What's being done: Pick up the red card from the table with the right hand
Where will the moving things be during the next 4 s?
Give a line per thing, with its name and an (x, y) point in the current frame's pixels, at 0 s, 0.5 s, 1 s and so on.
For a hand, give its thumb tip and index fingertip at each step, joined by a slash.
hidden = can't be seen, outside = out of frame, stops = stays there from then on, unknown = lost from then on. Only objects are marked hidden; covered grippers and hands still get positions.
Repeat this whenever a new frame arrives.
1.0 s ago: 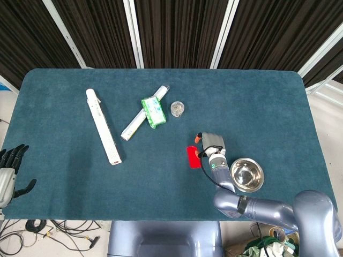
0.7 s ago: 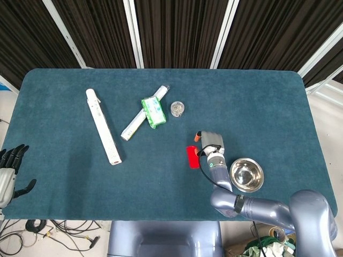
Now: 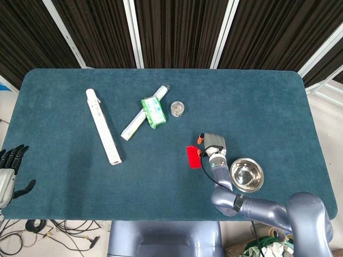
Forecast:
red card: (193, 157) (193, 157) (193, 157) (193, 157) (193, 157) (193, 157) (193, 158) (189, 164) (185, 168)
right robot hand: (198, 150)/(199, 143) (197, 152)/(197, 145) (195, 152)/(195, 148) (195, 151)/(195, 148) (194, 150)/(194, 148) (195, 150)/(195, 149) (191, 153)/(191, 151) (188, 161)/(188, 159) (186, 165)/(186, 163)

